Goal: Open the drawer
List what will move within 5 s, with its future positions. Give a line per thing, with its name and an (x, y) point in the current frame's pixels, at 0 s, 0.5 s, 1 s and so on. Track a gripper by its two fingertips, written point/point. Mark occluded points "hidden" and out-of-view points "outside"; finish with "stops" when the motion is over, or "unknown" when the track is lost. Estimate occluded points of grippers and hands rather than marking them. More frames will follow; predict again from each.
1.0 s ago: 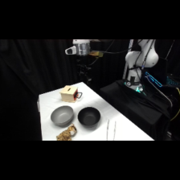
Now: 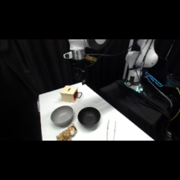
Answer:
robot gripper: (78, 81)/(84, 84) (78, 83)/(82, 87) (78, 85)/(80, 89) (79, 92)/(79, 94) (77, 95)/(78, 96) (77, 96)/(77, 97) (76, 97)/(77, 97) (76, 97)/(77, 98) (77, 99)/(77, 100) (77, 100)/(78, 101) (80, 102)/(81, 102)

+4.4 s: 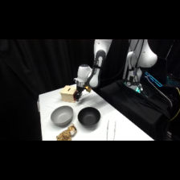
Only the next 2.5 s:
wooden drawer with red front and black handle: (70, 95) (72, 95) (75, 95) (77, 95) (80, 95) (82, 95)
robot gripper: (77, 100)/(77, 101) (80, 101)/(80, 102) (83, 102)/(83, 103) (86, 102)/(86, 103) (89, 99)/(89, 100) (91, 97)/(92, 98)

